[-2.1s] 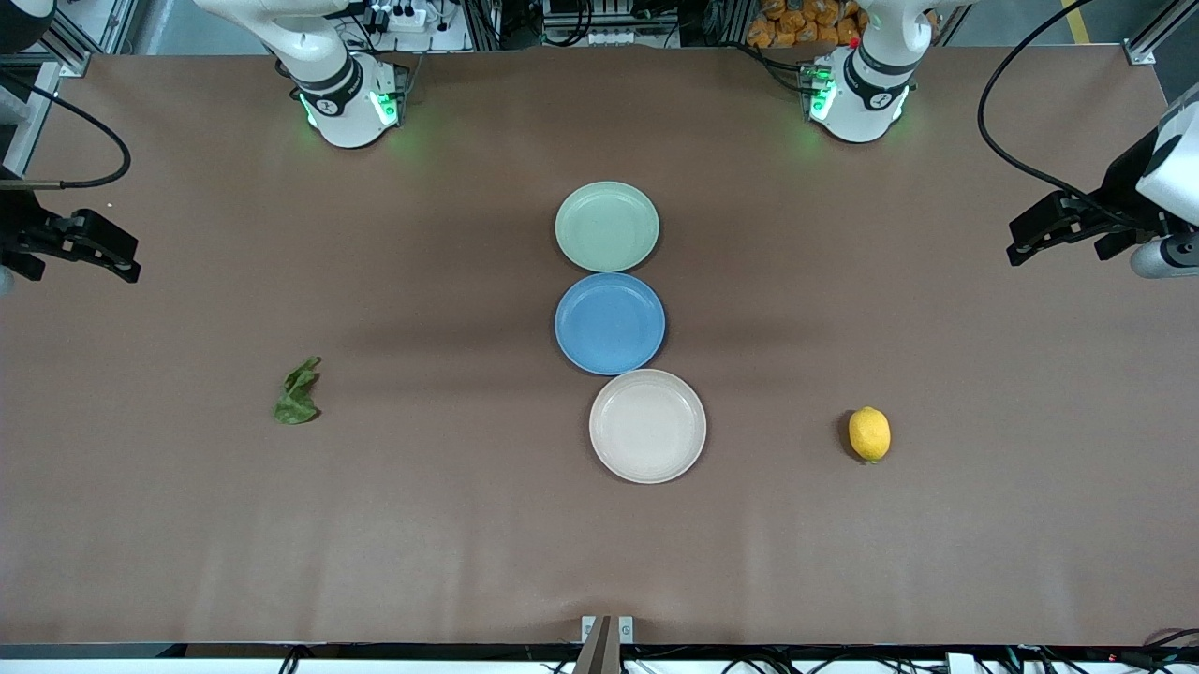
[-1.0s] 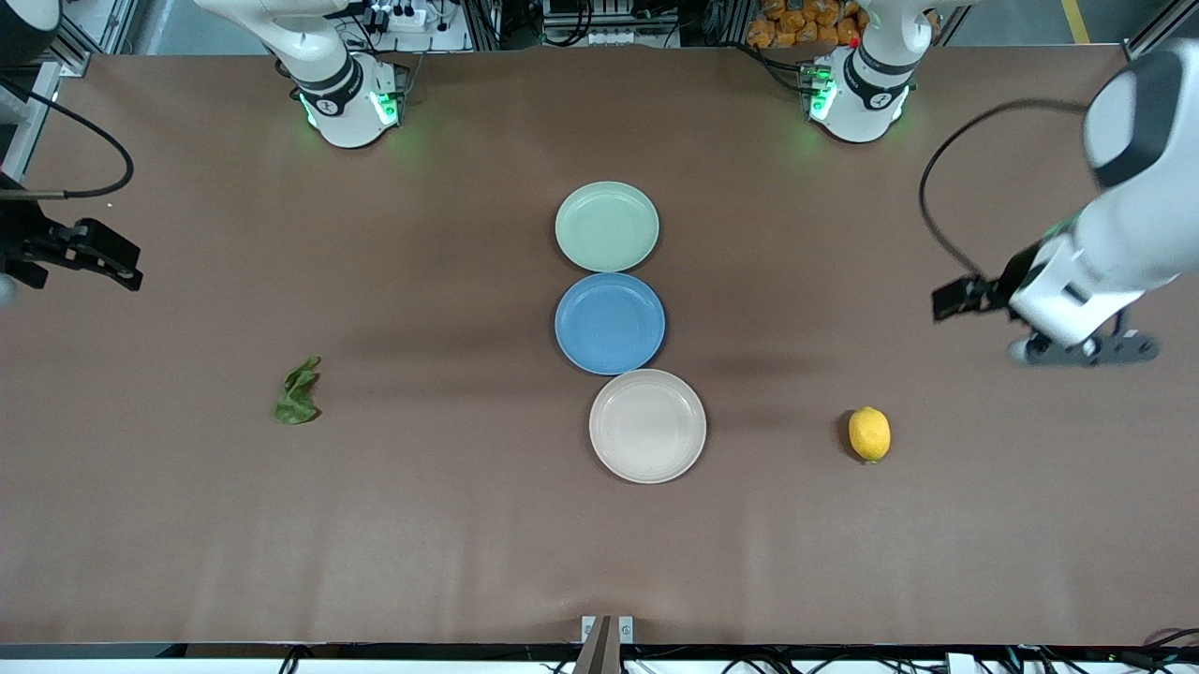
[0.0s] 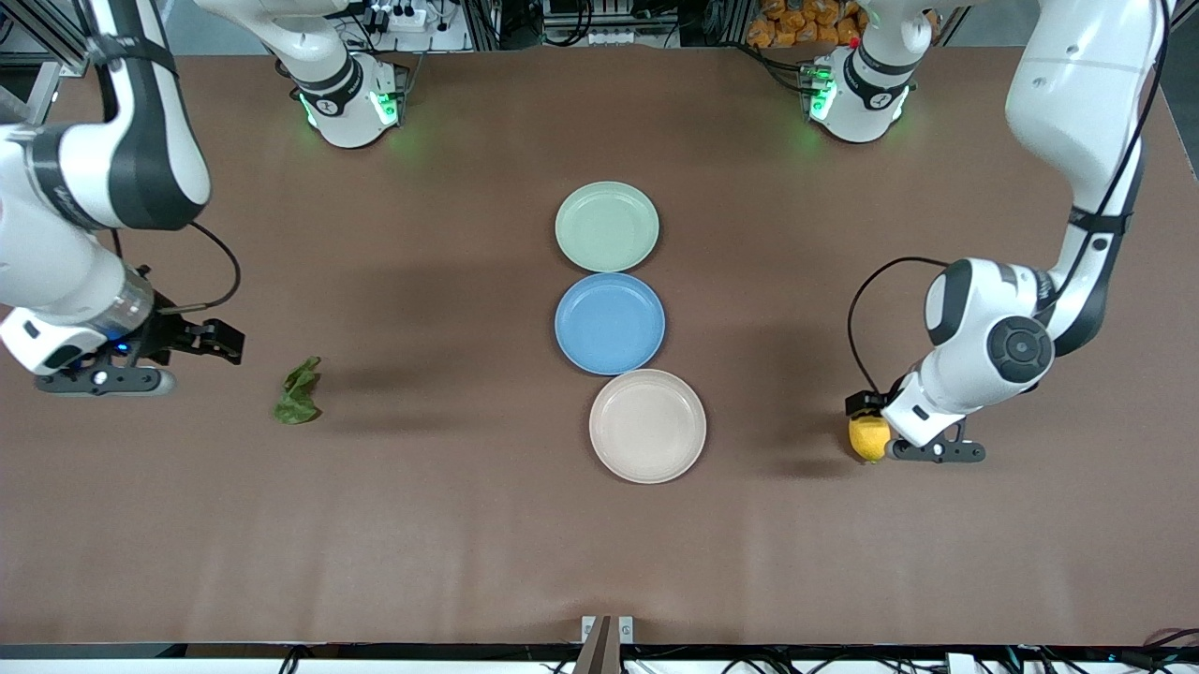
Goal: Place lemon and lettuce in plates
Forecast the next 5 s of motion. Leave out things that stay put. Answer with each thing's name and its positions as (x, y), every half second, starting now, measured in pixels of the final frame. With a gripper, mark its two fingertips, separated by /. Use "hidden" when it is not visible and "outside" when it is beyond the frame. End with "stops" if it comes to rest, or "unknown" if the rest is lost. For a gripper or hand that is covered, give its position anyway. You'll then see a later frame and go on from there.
yellow lemon: (869, 434) (870, 435) (875, 440) (860, 445) (760, 439) (668, 431) (650, 425) stops
green lettuce leaf: (298, 393) (298, 393) (298, 393) (298, 393) (297, 393) (293, 394) (293, 394) (337, 379) (424, 352) (501, 308) (552, 262)
robot's left gripper: (855, 416)/(908, 418) (842, 429)/(892, 431) (855, 437)/(901, 440) (844, 448)/(880, 449) (733, 438)/(771, 436) (646, 431)/(681, 427) (632, 424)/(665, 418) (635, 426)/(684, 415) (725, 403)/(785, 388) (854, 349)/(927, 338) (933, 311)/(1014, 303)
robot's right gripper: (169, 359)/(235, 358) (223, 371)/(281, 370) (255, 383)/(307, 382) (265, 392)/(315, 391) (268, 395)/(314, 395) (289, 400)/(295, 400) (285, 397)/(286, 397) (333, 383)/(335, 383) (424, 357)/(426, 357) (506, 311)/(507, 311) (557, 263)/(558, 263)

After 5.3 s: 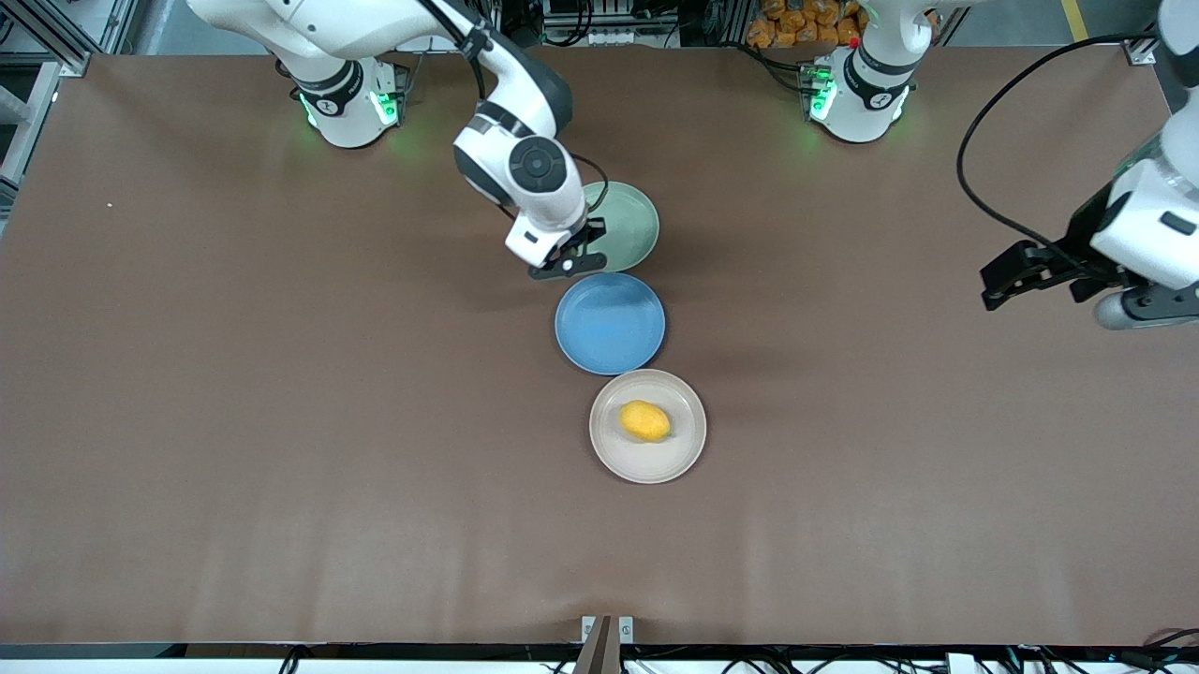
robot's left gripper: (990, 303)/(1071, 295) (981, 281)/(1062, 276) (972, 265)/(1053, 265) (983, 254)/(1065, 253) (990, 254)/(1072, 253) (985, 253)/(1067, 253) (991, 253)/(1074, 252) stops
robot's right gripper: (573, 245)/(575, 244) (583, 229)/(585, 229) (579, 219)/(612, 215) (556, 229)/(606, 228) (497, 253)/(552, 257) (409, 315)/(467, 320) (328, 348)/(391, 349) (234, 347)/(304, 344) (182, 331)/(255, 333) (119, 290)/(199, 296) (77, 252)/(160, 261)

